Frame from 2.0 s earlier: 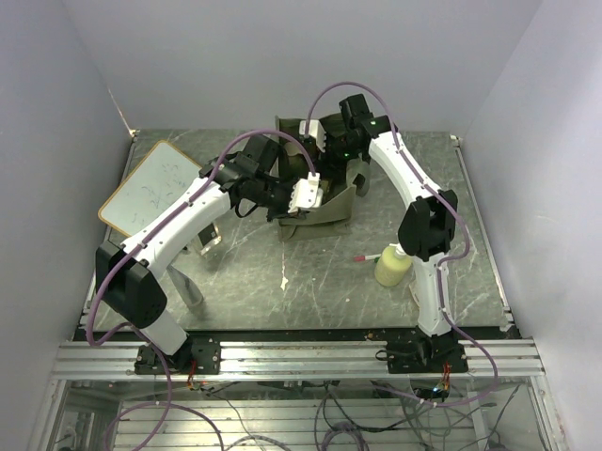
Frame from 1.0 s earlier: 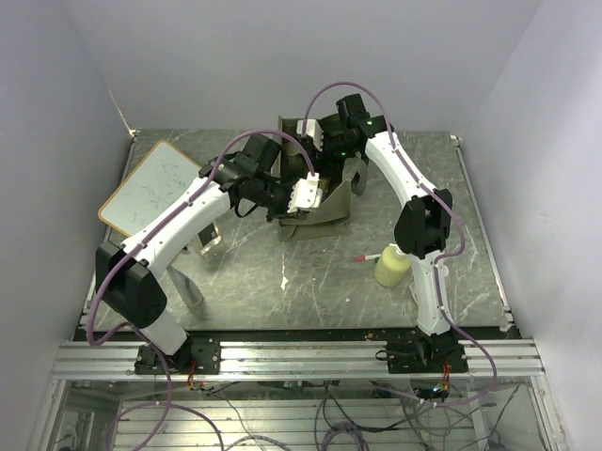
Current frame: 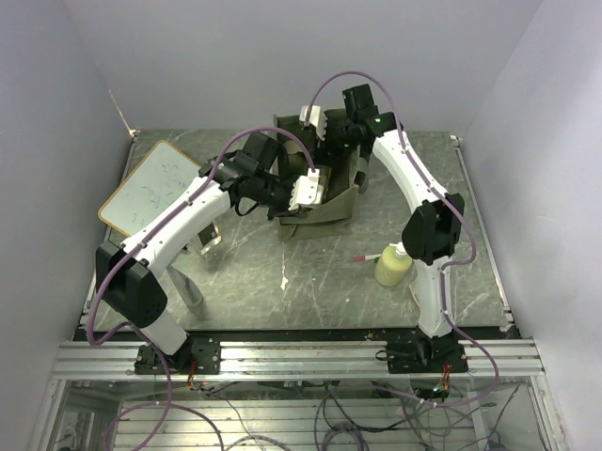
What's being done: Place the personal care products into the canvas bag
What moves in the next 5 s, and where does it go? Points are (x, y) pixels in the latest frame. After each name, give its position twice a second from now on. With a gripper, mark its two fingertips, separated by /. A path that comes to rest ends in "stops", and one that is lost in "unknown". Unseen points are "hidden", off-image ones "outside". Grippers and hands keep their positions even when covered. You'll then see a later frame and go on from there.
clear square bottle with black label: (202, 230) (202, 230) (202, 230) (202, 230) (202, 230) (202, 230) (202, 230) (207, 216) (212, 179) (222, 154) (244, 126)
left gripper: (293, 216)/(296, 210) (293, 208)/(304, 197) (272, 200)/(291, 185) (238, 202)/(260, 179) (202, 226)/(221, 189) (199, 226)/(216, 203) (199, 226)/(212, 216) (201, 213)/(213, 205) (203, 185)/(216, 172) (209, 163)/(222, 147) (229, 134)/(241, 115)
right gripper: (315, 149)/(333, 163) (334, 140)/(362, 158) (356, 152)/(380, 172) (366, 166)/(388, 185) (364, 161)/(385, 180) (369, 158)/(388, 178) (373, 156)/(392, 176) (367, 161)/(389, 179) (338, 185)/(361, 199) (322, 199)/(347, 208) (316, 205)/(341, 211)

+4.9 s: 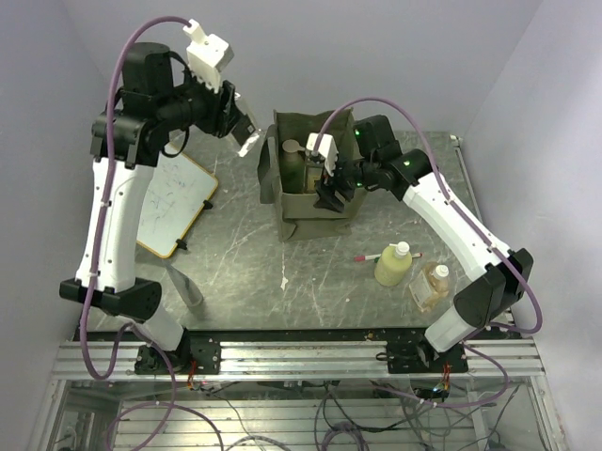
clear square bottle with black label: (239, 126) (286, 125) (303, 146) (302, 167) (300, 169) (301, 172) (300, 180) hidden (296, 183) hidden hidden
left gripper: (224, 134)/(235, 116) (272, 129)/(285, 110) (293, 145)/(306, 129) (294, 165)/(309, 152) (292, 167)/(308, 155) (292, 169)/(308, 158) (292, 176)/(309, 166) (289, 185)/(305, 175) stops
right gripper: (316, 204)/(340, 210) (320, 209)/(343, 216) (327, 212)/(346, 222) (327, 217)/(346, 226) (326, 215)/(345, 224) (327, 205)/(350, 216) (330, 207)/(353, 218) (331, 213)/(355, 222) (333, 211)/(358, 221) (337, 206)/(362, 217) (338, 206)/(362, 217)

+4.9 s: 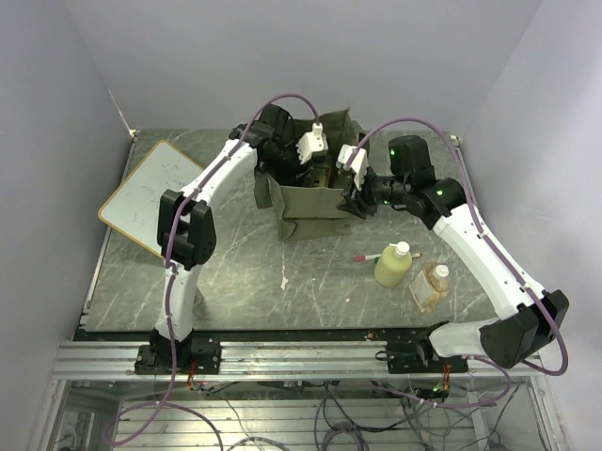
left gripper: (290, 185)/(306, 175) (290, 186)/(306, 175) (290, 186)/(306, 176) (291, 187)/(308, 177) (290, 188)/(310, 175) (288, 186)/(311, 168) (287, 181)/(312, 160) (281, 164)/(307, 141) (254, 179)/(277, 154) (240, 184)/(263, 156) (240, 184)/(263, 156)
right gripper: (338, 206)/(362, 217) (338, 206)/(363, 217) (339, 206)/(363, 217) (339, 206)/(363, 217) (339, 206)/(363, 217) (339, 204)/(363, 215) (339, 202)/(364, 214) (350, 196)/(376, 212) (383, 203)/(403, 220) (393, 226)/(420, 254) (400, 246)/(428, 280)

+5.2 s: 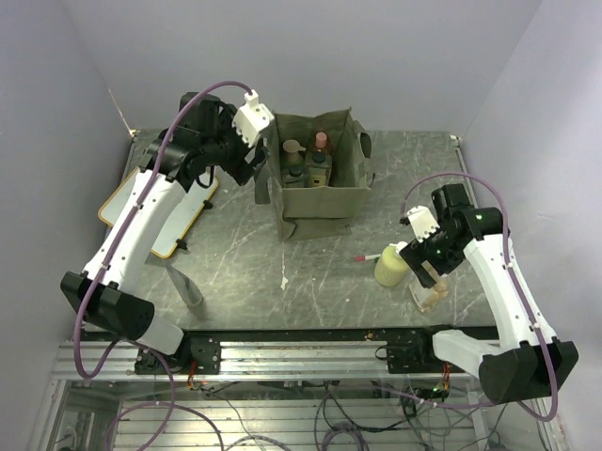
amber bottle with white cap: (429, 288) (429, 288) (431, 284) (440, 266) (459, 209) (448, 165) (409, 148) (370, 138) (337, 143) (322, 152) (323, 168)
left gripper: (242, 184)/(264, 156) (246, 184)/(270, 157) (253, 184)/(277, 157) (262, 186)/(287, 160) (282, 195)/(308, 173) (291, 204)/(317, 185) (292, 205)/(318, 186) (292, 204)/(312, 190) (294, 211)/(304, 201) (294, 216)/(300, 208) (293, 212)/(297, 206)
right gripper: (403, 253)/(430, 287) (415, 260)/(433, 284) (425, 264)/(438, 280) (433, 249)/(445, 267) (452, 195)/(465, 217) (443, 147)/(457, 166) (403, 129)/(417, 149) (360, 121)/(377, 139) (328, 127)/(346, 142) (318, 139)/(335, 153) (319, 150)/(336, 164)

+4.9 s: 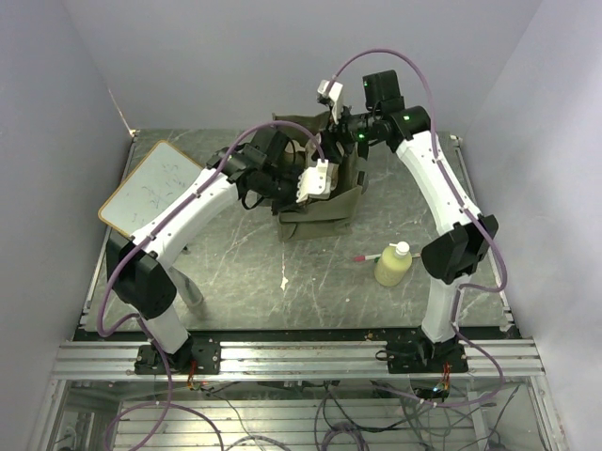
amber bottle with white cap: (323, 166) (325, 181) hidden hidden hidden hidden hidden hidden hidden hidden hidden
left gripper: (293, 212)/(297, 206) (293, 212)/(297, 206) (293, 212)/(297, 206) (293, 212)/(297, 206) (293, 213)/(297, 207) (294, 215)/(299, 209) (297, 217)/(302, 211) (301, 219)/(306, 212) (302, 218)/(307, 211) (302, 218)/(309, 210) (299, 216)/(319, 203)
right gripper: (319, 148)/(336, 163) (321, 161)/(337, 174) (321, 172)/(337, 183) (320, 176)/(336, 187) (320, 176)/(336, 187) (318, 178)/(334, 189) (318, 177)/(334, 188) (319, 176)/(336, 188) (318, 171)/(340, 185) (326, 157)/(350, 172) (335, 145)/(365, 161)

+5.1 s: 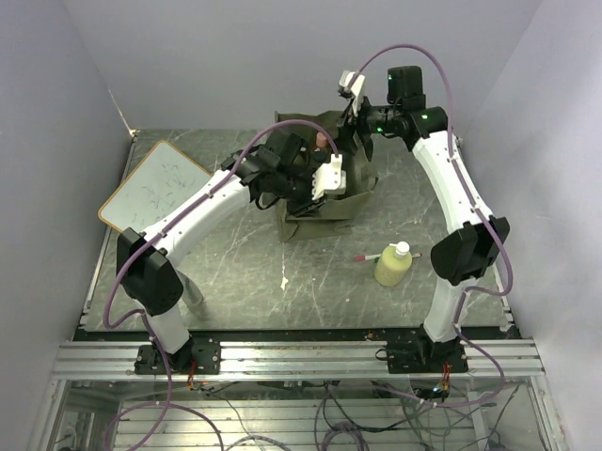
silver squeeze tube: (183, 284) (183, 284) (183, 284) (183, 284) (183, 284) (183, 284) (198, 256) (213, 229) (221, 228) (229, 228) (233, 229)
left gripper: (298, 216)/(321, 202) (280, 217)/(308, 199) (233, 225)/(263, 204) (187, 256)/(223, 232) (168, 287)/(206, 261) (175, 285)/(195, 273) (185, 254)/(198, 246) (196, 225)/(204, 220) (209, 222)/(216, 217) (221, 219)/(229, 215) (225, 221)/(238, 215)
right gripper: (337, 143)/(369, 159) (339, 136)/(371, 158) (344, 136)/(371, 158) (343, 141)/(368, 160) (340, 147)/(363, 163) (338, 146)/(361, 162) (338, 145)/(361, 161) (339, 147)/(362, 163) (351, 167)/(374, 183) (362, 188)/(385, 202) (370, 204)/(394, 216)

